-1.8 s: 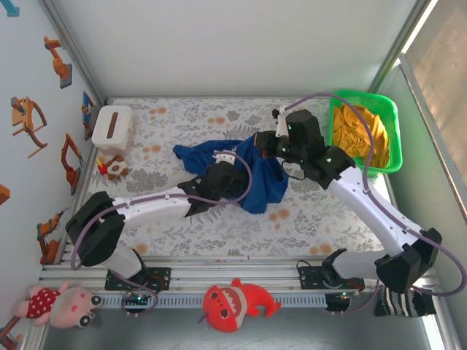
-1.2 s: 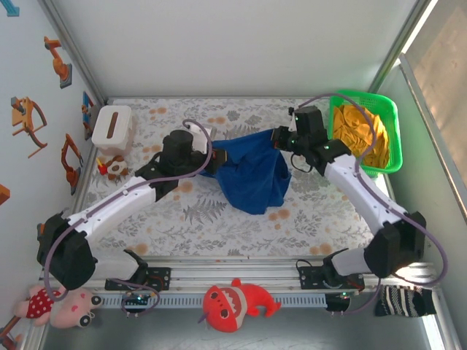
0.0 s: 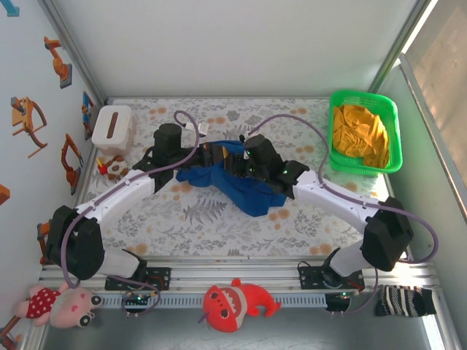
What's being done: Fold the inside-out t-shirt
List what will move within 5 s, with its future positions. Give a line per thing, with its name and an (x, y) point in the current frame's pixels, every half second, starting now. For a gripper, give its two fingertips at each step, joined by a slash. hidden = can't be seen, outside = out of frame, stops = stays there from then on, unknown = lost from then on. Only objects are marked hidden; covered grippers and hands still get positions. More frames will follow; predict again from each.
blue t-shirt: (237, 175) (238, 175) (239, 173) (240, 173) (240, 173) (241, 171) (242, 166) (244, 174) stops
robot's left gripper: (228, 153)/(228, 153) (228, 154)/(228, 154) (213, 146)/(217, 145) (206, 148)/(215, 148) (229, 155)/(239, 156) (241, 157)/(241, 157) (229, 150)/(229, 150) (223, 168)/(234, 172) (237, 168)/(250, 172) (245, 161)/(245, 161) (237, 162)/(237, 162)
robot's right gripper: (228, 161)/(238, 161) (235, 155)/(240, 154) (241, 147)/(241, 147) (245, 140)/(245, 140) (245, 141)/(245, 141) (246, 141)/(246, 141) (270, 140)/(270, 140) (264, 143)/(264, 143) (263, 142)/(263, 142) (265, 144)/(265, 144) (261, 153)/(268, 157)

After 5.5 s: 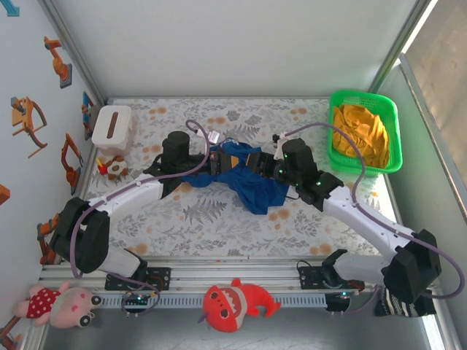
robot's left gripper: (237, 162)/(237, 162) (237, 162)/(237, 162) (219, 157)/(227, 158) (226, 161)/(236, 166) (238, 165)/(252, 171) (249, 167)/(249, 167) (239, 165)/(240, 165) (220, 173)/(229, 176) (232, 181)/(245, 186) (248, 174)/(259, 178) (245, 169)/(245, 169)
robot's right gripper: (249, 158)/(258, 160) (246, 157)/(246, 157) (257, 137)/(257, 137) (255, 142)/(255, 142) (255, 144)/(255, 144) (256, 143)/(256, 143) (263, 148)/(263, 148) (255, 157)/(255, 157) (247, 158)/(247, 158) (248, 156)/(248, 156) (257, 151)/(257, 151)

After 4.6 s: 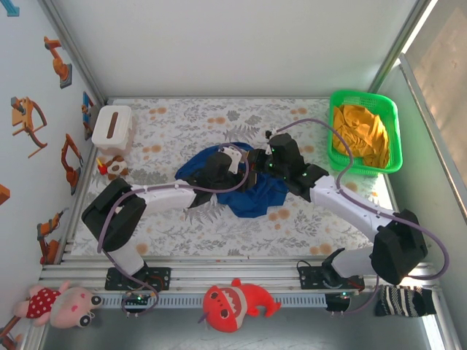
robot's left gripper: (250, 175)/(256, 177) (243, 167)/(243, 167) (239, 174)/(239, 174) (236, 171)/(236, 171) (227, 172)/(227, 172) (214, 172)/(222, 173) (220, 175)/(229, 176) (229, 165)/(238, 164) (236, 163)/(236, 163) (242, 141)/(242, 141) (242, 145)/(242, 145)
robot's right gripper: (248, 156)/(248, 156) (259, 151)/(259, 151) (256, 151)/(263, 154) (252, 171)/(262, 172) (247, 167)/(247, 167) (245, 169)/(245, 169) (243, 166)/(243, 166) (245, 169)/(245, 169) (246, 168)/(246, 168) (258, 170)/(269, 172) (243, 168)/(255, 166)

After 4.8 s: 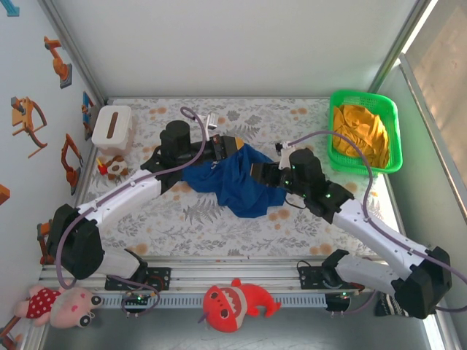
blue t-shirt: (235, 177) (235, 178) (235, 178) (236, 179) (237, 179) (238, 179) (239, 179) (236, 179) (244, 167) (248, 164) (254, 147)
robot's left gripper: (242, 144)/(242, 144) (240, 146)/(240, 146) (218, 144)/(227, 140) (222, 173)/(234, 172) (224, 177)/(235, 176) (231, 175)/(231, 175) (225, 177)/(225, 177) (228, 164)/(228, 164) (206, 147)/(220, 147) (197, 181)/(216, 178) (208, 144)/(208, 144)
robot's right gripper: (253, 167)/(264, 166) (247, 169)/(247, 169) (247, 171)/(247, 171) (249, 170)/(249, 170) (251, 171)/(251, 171) (259, 177)/(259, 177) (264, 188)/(279, 189) (233, 182)/(249, 178) (257, 144)/(258, 144) (276, 142)/(276, 142) (293, 122)/(293, 122)

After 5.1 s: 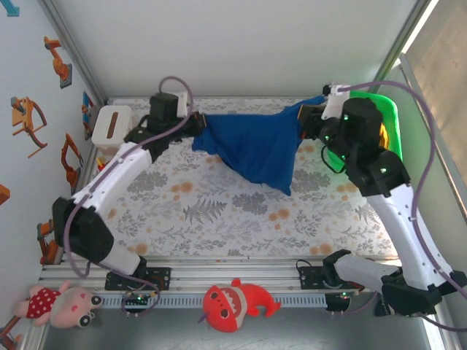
blue t-shirt: (255, 143) (243, 136) (226, 164) (230, 169) (230, 169) (230, 164) (228, 158) (233, 177) stops
robot's left gripper: (204, 122)/(204, 122) (174, 100)/(174, 100) (166, 112)/(180, 106) (176, 175)/(194, 171) (180, 191)/(198, 188) (185, 183)/(185, 183) (148, 153)/(159, 147) (190, 169)/(208, 169) (245, 184)/(263, 197) (258, 182)/(275, 193) (251, 171)/(251, 171)
robot's right gripper: (302, 108)/(302, 108) (322, 91)/(322, 91) (280, 102)/(294, 103) (255, 193)/(268, 192) (256, 212)/(267, 212) (276, 182)/(276, 182) (300, 149)/(300, 149) (290, 158)/(290, 158) (289, 157)/(289, 157) (288, 157)/(289, 157) (292, 151)/(292, 151)

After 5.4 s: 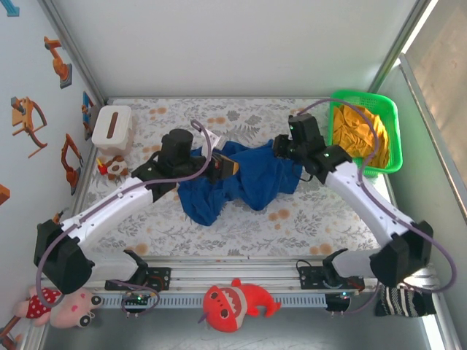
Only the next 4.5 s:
blue t-shirt: (236, 177) (235, 177) (233, 177) (231, 177) (227, 180) (228, 181) (228, 181) (233, 179) stops
robot's left gripper: (238, 166)/(238, 166) (235, 168)/(235, 168) (235, 168)/(235, 168) (224, 154)/(224, 154) (208, 152)/(214, 147) (217, 175)/(232, 174) (229, 172)/(246, 171) (235, 164)/(235, 164) (239, 155)/(239, 155) (239, 155)/(239, 155)
robot's right gripper: (278, 143)/(282, 144) (246, 174)/(264, 173) (242, 176)/(255, 176) (246, 174)/(247, 174) (249, 162)/(249, 162) (250, 164)/(250, 164) (250, 164)/(251, 164) (266, 156)/(267, 156) (262, 167)/(271, 172) (248, 161)/(257, 163)

